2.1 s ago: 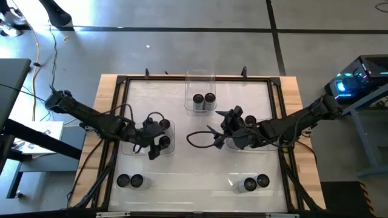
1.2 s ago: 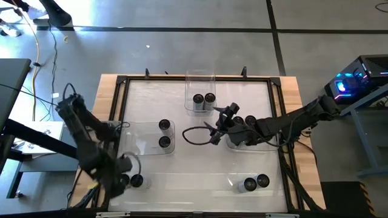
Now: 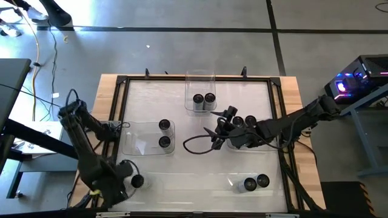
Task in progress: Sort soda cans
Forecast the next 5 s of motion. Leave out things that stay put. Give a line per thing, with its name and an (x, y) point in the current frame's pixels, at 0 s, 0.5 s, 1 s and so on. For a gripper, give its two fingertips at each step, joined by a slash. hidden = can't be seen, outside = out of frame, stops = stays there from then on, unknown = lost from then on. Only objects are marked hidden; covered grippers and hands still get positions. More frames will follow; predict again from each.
silver can with dark top: (127, 180) (134, 161) (141, 142) (147, 127) (146, 128) (140, 127) (150, 129) (152, 130) stops
robot's left gripper: (117, 177)/(121, 187) (110, 159)/(114, 167) (128, 124)/(130, 134) (141, 118)/(142, 128) (138, 118)/(139, 128) (132, 120)/(133, 129) (144, 120)/(144, 130) (151, 122)/(151, 132) (147, 119)/(148, 130) (137, 118)/(140, 130) (145, 142)/(145, 157)
robot's right gripper: (204, 127)/(210, 113) (206, 128)/(212, 114) (206, 130)/(212, 116) (206, 134)/(212, 120) (206, 134)/(213, 120) (206, 135)/(213, 120) (205, 136)/(211, 121) (206, 136)/(212, 122) (206, 136)/(211, 122) (201, 142)/(206, 127) (190, 158)/(191, 141)

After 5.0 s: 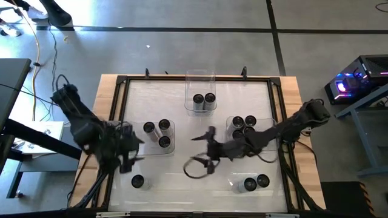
silver can with dark top: (259, 181) (259, 181) (259, 181) (259, 181) (259, 181) hidden hidden (208, 161) (189, 166) (186, 167) (184, 168)
robot's left gripper: (145, 142)/(145, 157) (152, 152)/(153, 168) (157, 143)/(159, 158) (159, 142)/(160, 157) (159, 143)/(160, 158) (158, 145)/(159, 160) (158, 145)/(159, 160) (158, 145)/(159, 160) (158, 145)/(160, 160) (158, 147)/(160, 161) (176, 161)/(175, 177)
robot's right gripper: (190, 158)/(191, 141) (230, 175)/(229, 158) (262, 190)/(267, 174) (260, 186)/(264, 171) (260, 188)/(264, 173) (257, 187)/(261, 175) (249, 163)/(253, 152) (206, 171)/(206, 159) (195, 175)/(193, 164) (193, 177)/(190, 162) (206, 169)/(204, 153)

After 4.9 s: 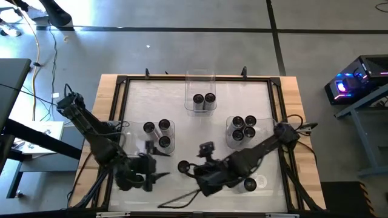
silver can with dark top: (184, 168) (184, 168) (184, 168) (184, 168) (184, 168) (170, 160) (152, 149) (149, 145) (152, 145) stops
robot's left gripper: (170, 156)/(170, 171) (191, 168)/(184, 184) (192, 161)/(185, 175) (191, 161)/(185, 174) (190, 166)/(184, 177) (154, 137)/(153, 150) (144, 133)/(146, 144) (153, 137)/(156, 148) (157, 137)/(160, 150) (158, 137)/(159, 153) (154, 147)/(152, 165)
robot's right gripper: (201, 172)/(198, 156) (219, 192)/(226, 174) (225, 200)/(233, 182) (220, 192)/(228, 175) (219, 192)/(227, 175) (217, 188)/(226, 172) (217, 187)/(225, 171) (215, 184)/(223, 169) (215, 184)/(223, 169) (210, 176)/(219, 161) (188, 178)/(187, 162)

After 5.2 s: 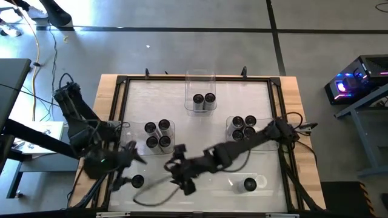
silver can with dark top: (141, 182) (141, 182) (143, 182) (145, 182) (149, 184) (170, 174) (195, 160) (201, 151) (201, 144) stops
robot's left gripper: (148, 163)/(143, 181) (126, 184)/(123, 200) (135, 184)/(136, 199) (143, 177)/(146, 193) (150, 179)/(152, 195) (145, 180)/(148, 196) (147, 178)/(149, 194) (150, 176)/(152, 192) (154, 171)/(158, 186) stops
robot's right gripper: (171, 181)/(168, 164) (149, 191)/(147, 174) (148, 185)/(148, 169) (146, 189)/(146, 173) (149, 193)/(148, 181) (165, 192)/(164, 181) (202, 161)/(204, 152) (196, 153)/(199, 143) (197, 142)/(201, 133) (197, 147)/(202, 136) (195, 147)/(200, 133)

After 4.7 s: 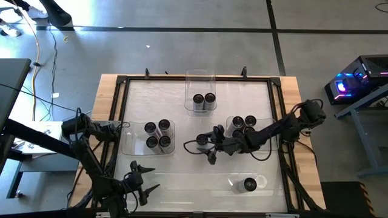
silver can with dark top: (202, 142) (201, 143) (202, 136) (204, 111) (206, 87) (206, 86) (207, 90) stops
silver can with dark top: (247, 185) (247, 185) (247, 185) (247, 185) (247, 185) (247, 185) (247, 185) (247, 185) (247, 185) (242, 184) (233, 183)
robot's left gripper: (155, 170)/(160, 184) (155, 170)/(160, 184) (155, 170)/(160, 184) (161, 164)/(166, 178) (158, 147)/(162, 163) (157, 144)/(162, 160) (157, 143)/(162, 160) (157, 143)/(162, 160) (156, 142)/(162, 158) (157, 143)/(162, 159) (159, 143)/(165, 159)
robot's right gripper: (197, 149)/(201, 136) (195, 146)/(199, 135) (197, 137)/(201, 128) (203, 74)/(210, 66) (202, 76)/(208, 70) (201, 86)/(207, 80) (202, 88)/(209, 80) (210, 94)/(218, 84) (242, 176)/(243, 161) (243, 192)/(246, 177) (245, 192)/(248, 180)

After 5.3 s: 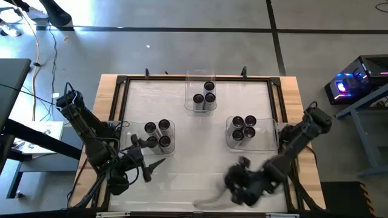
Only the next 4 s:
silver can with dark top: (228, 182) (205, 147) (199, 139) (198, 139) (198, 139) (198, 139) (198, 139) (198, 139) (199, 105)
robot's left gripper: (160, 142)/(166, 158) (163, 140)/(169, 155) (166, 138)/(172, 153) (168, 140)/(174, 156) (190, 149)/(192, 167) (198, 130)/(201, 145) (198, 127)/(201, 141) (199, 128)/(202, 141) (200, 103)/(204, 114)
robot's right gripper: (225, 186)/(228, 175) (200, 144)/(204, 134) (196, 145)/(199, 133) (198, 136)/(201, 122) (217, 159)/(219, 144) (225, 176)/(229, 163) (223, 173)/(227, 160) stops

